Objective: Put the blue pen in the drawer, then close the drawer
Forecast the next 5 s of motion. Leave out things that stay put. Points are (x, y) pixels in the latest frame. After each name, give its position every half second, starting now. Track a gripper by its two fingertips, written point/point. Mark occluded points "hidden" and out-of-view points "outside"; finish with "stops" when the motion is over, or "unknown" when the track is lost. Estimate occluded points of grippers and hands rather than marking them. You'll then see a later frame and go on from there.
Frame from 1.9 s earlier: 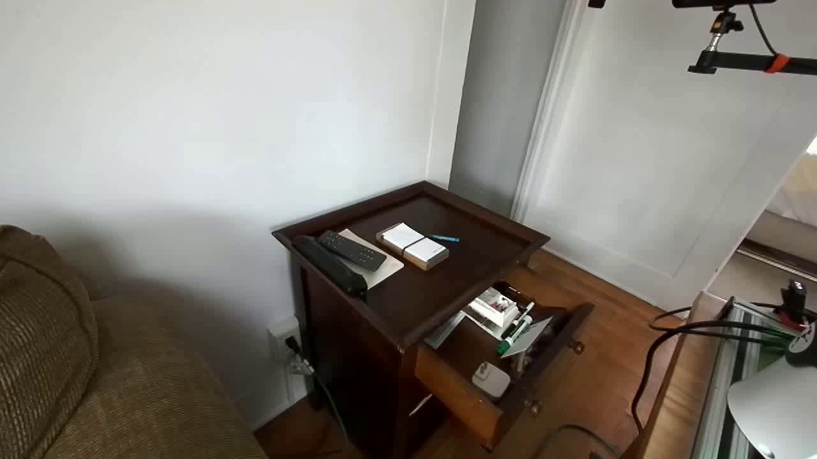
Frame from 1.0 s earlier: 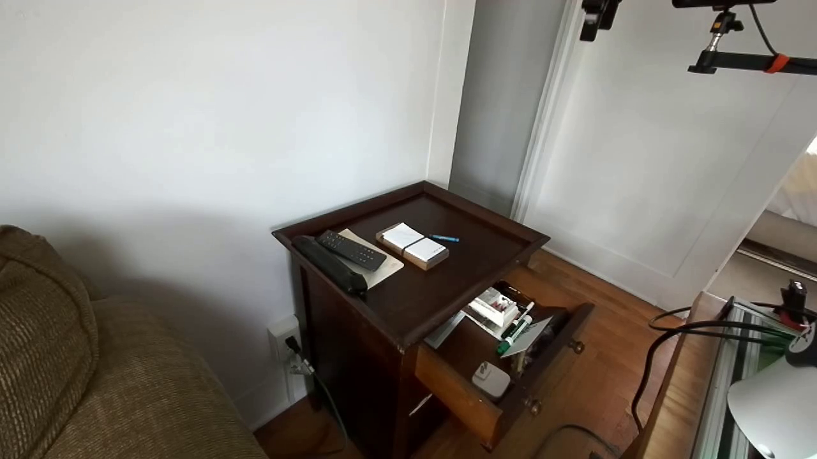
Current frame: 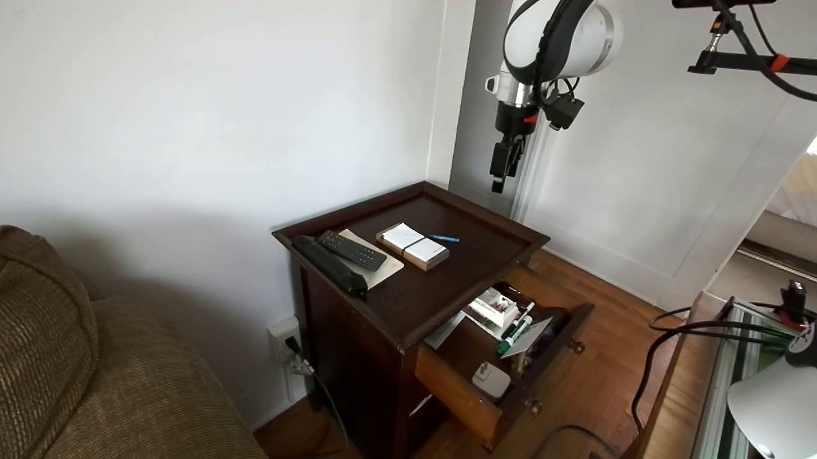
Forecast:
blue pen: (443, 237) (443, 237) (443, 237) (443, 237) (444, 238) (444, 238) (443, 232) (444, 217) (451, 216) (453, 217) (450, 237)
gripper: (510, 175)/(498, 191) (512, 176)/(500, 191) (491, 201)/(482, 217) (460, 206)/(453, 223) (447, 215)/(441, 233) (445, 229)/(442, 240) (443, 232)/(443, 234) (444, 214)/(443, 216) (453, 215)/(452, 217) (456, 215)/(454, 217) (451, 238)/(448, 239)

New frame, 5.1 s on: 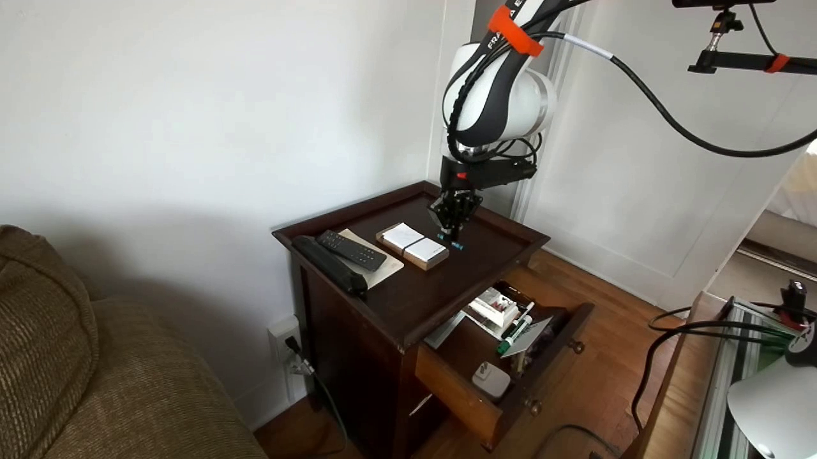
blue pen: (449, 241) (484, 251) (501, 261) (518, 285) (526, 307) (520, 319) (507, 328) stops
gripper: (452, 241)/(449, 243) (485, 251)/(481, 251) (504, 264)/(499, 264) (523, 280)/(518, 280) (536, 300)/(531, 299) (531, 307)/(526, 306) (541, 309)/(514, 301) (551, 311)/(508, 309) (543, 303)/(507, 314) (531, 312)/(503, 330) (558, 329)/(533, 348)

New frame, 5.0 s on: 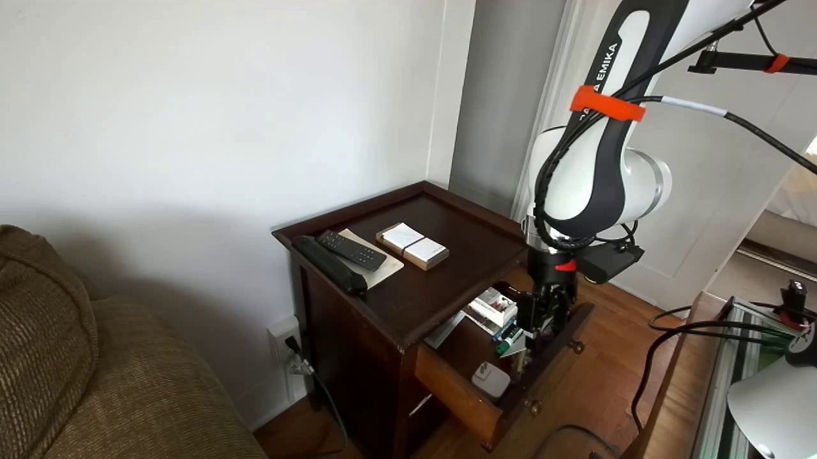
dark wooden drawer: (498, 349) (498, 349) (498, 349) (498, 349) (498, 349) (498, 349) (498, 349) (497, 347) (497, 347) (472, 331) (451, 317)
gripper: (558, 329)/(533, 348) (592, 336)/(571, 358) (597, 344)/(579, 370) (604, 352)/(586, 380) (594, 354)/(579, 379) (577, 357)/(572, 365) (573, 357)/(573, 357) (573, 348)/(572, 348) (571, 349)/(571, 349) (539, 326)/(539, 326) (508, 302)/(508, 302)

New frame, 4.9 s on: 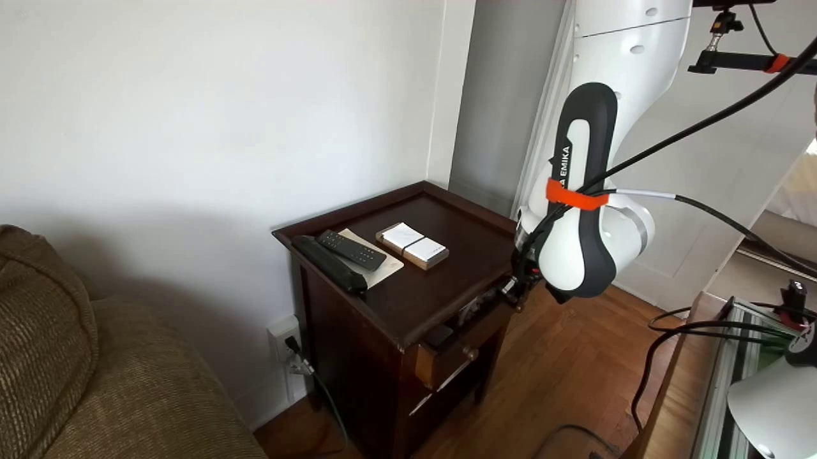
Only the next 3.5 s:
gripper: (512, 304)/(511, 304) (505, 300)/(505, 300) (503, 300)/(503, 300) (504, 295)/(504, 295) (518, 279)/(503, 287) (528, 255)/(501, 270) (532, 234)/(507, 251) (539, 212)/(515, 231)

